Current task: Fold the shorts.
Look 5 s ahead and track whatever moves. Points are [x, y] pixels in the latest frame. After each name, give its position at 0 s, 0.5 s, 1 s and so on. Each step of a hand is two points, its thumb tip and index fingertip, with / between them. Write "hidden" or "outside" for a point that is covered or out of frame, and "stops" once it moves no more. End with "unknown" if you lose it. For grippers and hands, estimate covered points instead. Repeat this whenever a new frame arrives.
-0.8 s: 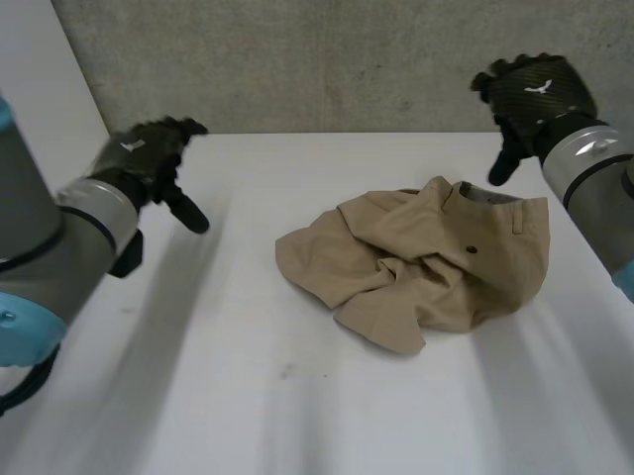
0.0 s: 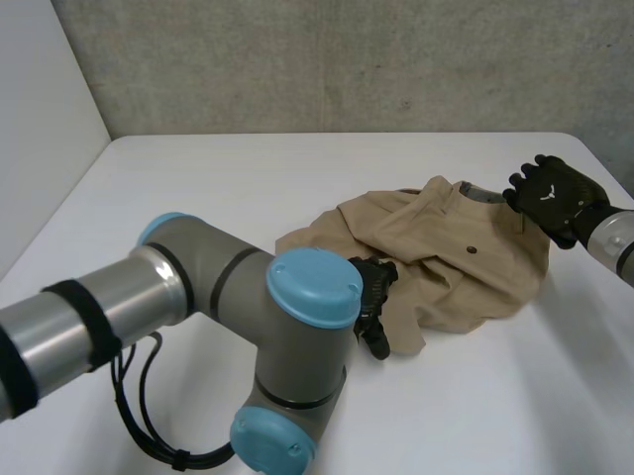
khaki shorts: [420, 259] [418, 247] [365, 226] [342, 249] [321, 254] [318, 253] [319, 253] [320, 251] [321, 248] [325, 245] [331, 242]
left robot hand: [382, 353]/[393, 274] [333, 252]/[330, 218] [212, 138]/[209, 101] [208, 160]/[206, 134] [215, 184]/[200, 116] [217, 254]/[210, 183] [219, 337]/[227, 276] [220, 353]/[233, 299] [221, 328]/[231, 288] [207, 270]/[214, 239] [185, 189]/[187, 157]
right robot hand: [563, 244]/[508, 197] [547, 209]/[518, 178] [560, 140]/[551, 101] [472, 157]/[460, 119] [457, 194]/[441, 122] [452, 238]/[431, 169] [443, 284]/[418, 229] [436, 287]/[417, 253] [437, 273]/[422, 249] [449, 241]/[434, 215] [466, 194]/[451, 163]

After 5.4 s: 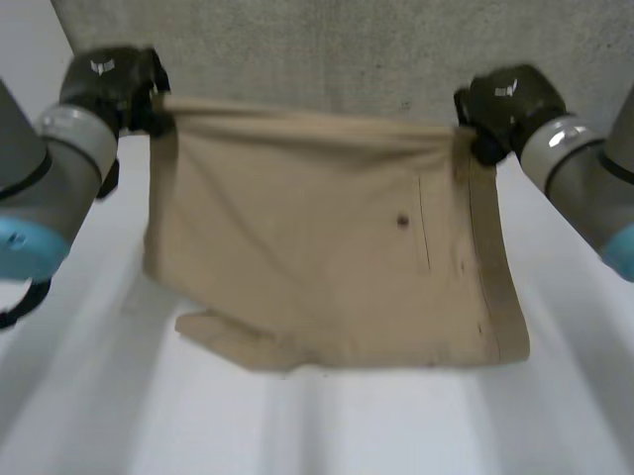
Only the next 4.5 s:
khaki shorts: [337, 239] [289, 35] [314, 238] [313, 224] [295, 205] [295, 206] [289, 207] [316, 257] [356, 318] [351, 326]
left robot hand: [166, 125]/[164, 92] outside [180, 322]/[184, 291] [189, 224]/[190, 192] [187, 133]/[185, 99] [188, 133]/[186, 99] [186, 151]/[184, 118] [177, 282]/[182, 246] [192, 389]/[209, 341] [245, 269]/[274, 193]
right robot hand: [479, 155]/[465, 122] [508, 27]/[500, 2] [458, 309]/[432, 261] [419, 320]/[404, 258] [405, 308]/[398, 264] [398, 327]/[384, 276] [408, 283]/[403, 258] [481, 308]/[461, 278] [525, 380]/[486, 339] [507, 371]/[469, 323]

